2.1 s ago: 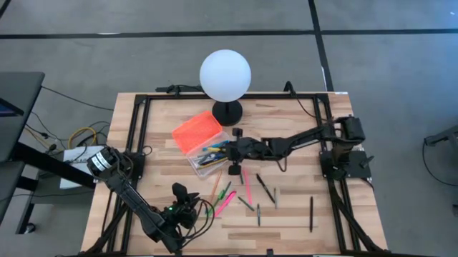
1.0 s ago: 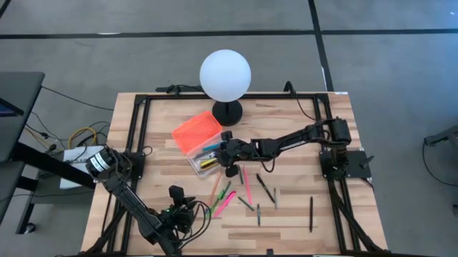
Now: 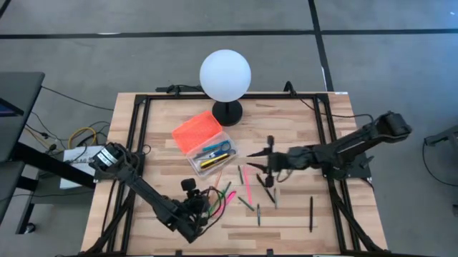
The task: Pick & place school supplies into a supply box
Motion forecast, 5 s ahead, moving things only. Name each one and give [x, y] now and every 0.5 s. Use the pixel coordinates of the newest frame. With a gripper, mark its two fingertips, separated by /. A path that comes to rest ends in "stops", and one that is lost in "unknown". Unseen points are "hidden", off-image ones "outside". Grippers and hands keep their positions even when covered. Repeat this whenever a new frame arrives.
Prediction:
robot's left gripper: [208, 192]/[210, 196] [212, 191]/[214, 195] [214, 187]/[216, 191] [210, 190]/[213, 193] [204, 195]/[205, 196] [196, 201]/[197, 201] [189, 205]/[189, 206] [188, 205]/[188, 206] [188, 204]/[189, 205] [188, 205]/[189, 206] [194, 190]/[194, 191]
robot's right gripper: [247, 162]/[247, 156] [255, 159]/[256, 153] [256, 160]/[257, 154] [256, 160]/[257, 154] [255, 161]/[256, 155] stops

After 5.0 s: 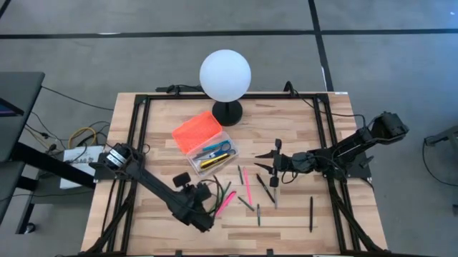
robot's left gripper: [194, 190]/[194, 191] [205, 163]/[205, 164] [217, 151]/[218, 152] [214, 152]/[214, 153] [213, 150]/[213, 151] [213, 150]/[213, 151] [212, 147]/[213, 153] [204, 156]/[204, 162] [206, 176]/[207, 181] [215, 195]/[217, 200] [240, 225]/[237, 231]
robot's right gripper: [254, 163]/[255, 158] [254, 163]/[255, 158] [254, 163]/[255, 158] [255, 164]/[256, 158] [255, 164]/[256, 158] [255, 164]/[256, 158] [255, 164]/[256, 158] [259, 172]/[259, 167] [267, 184]/[268, 179] [272, 192]/[273, 189] [275, 198]/[275, 197]

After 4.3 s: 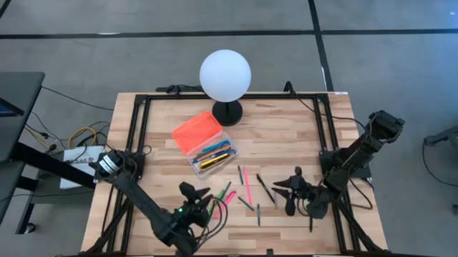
robot's left gripper: [210, 188]/[212, 194] [233, 209]/[232, 215] [242, 224]/[238, 230] [260, 188]/[258, 195] [249, 160]/[248, 167] [214, 165]/[214, 172] [192, 162]/[193, 169] [188, 161]/[188, 168] [186, 168]/[186, 175] [184, 172]/[184, 179] [181, 174]/[181, 181]
robot's right gripper: [272, 188]/[273, 184] [272, 198]/[272, 196] [284, 190]/[284, 190] [287, 173]/[287, 173] [298, 168]/[298, 168] [298, 169]/[298, 169] [289, 163]/[292, 160] [274, 162]/[279, 155] [257, 153]/[261, 145] [258, 131]/[262, 123] [263, 155]/[266, 147]

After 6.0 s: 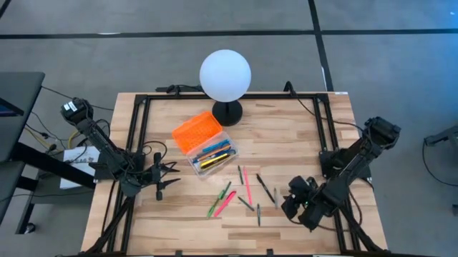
black pen: [311, 214] hidden hidden hidden hidden hidden hidden [294, 191] [259, 177] [223, 164] [213, 157]
robot's right gripper: [284, 197]/[289, 192] [300, 208]/[307, 204] [307, 211]/[315, 208] [309, 214]/[316, 211] [308, 216]/[311, 214] [304, 212]/[305, 211] [298, 205]/[298, 204] [293, 190]/[293, 190] [261, 176]/[261, 176] [223, 163]/[223, 162] [214, 156]/[214, 155]

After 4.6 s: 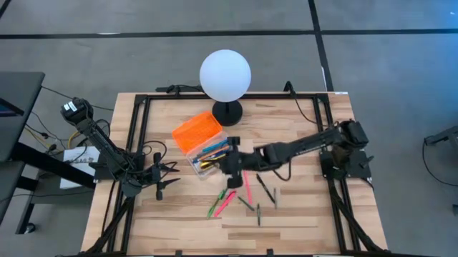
robot's left gripper: [180, 172]/[181, 179] [180, 172]/[181, 179] [180, 172]/[180, 178] [180, 172]/[180, 178] [180, 174]/[180, 180] [180, 175]/[180, 182] [180, 176]/[180, 183] [180, 177]/[180, 183] [180, 174]/[180, 181] [185, 174]/[186, 180] [212, 196]/[212, 203]
robot's right gripper: [219, 161]/[219, 160] [212, 157]/[212, 156] [211, 159]/[211, 158] [214, 155]/[213, 151] [217, 161]/[216, 155] [223, 168]/[222, 164] [225, 177]/[223, 174] [232, 181]/[230, 178] [263, 168]/[262, 165] [271, 168]/[270, 164] [264, 178]/[264, 174]

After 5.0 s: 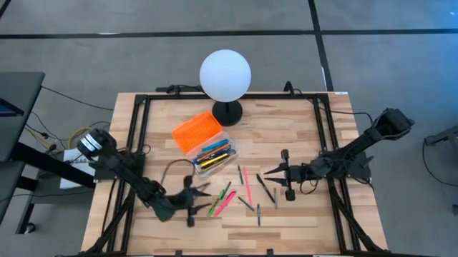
bright green pen: [215, 204] [215, 204] [215, 204] [214, 202] [212, 201] [210, 199] [206, 194] hidden hidden hidden hidden
robot's left gripper: [212, 196]/[212, 203] [217, 199]/[218, 206] [216, 202]/[218, 207] [215, 202]/[216, 207] [205, 191]/[207, 196] [204, 190]/[205, 194] [196, 187]/[197, 189] [194, 189]/[195, 191] [200, 190]/[200, 192] [207, 168]/[208, 169] [206, 150]/[206, 152]

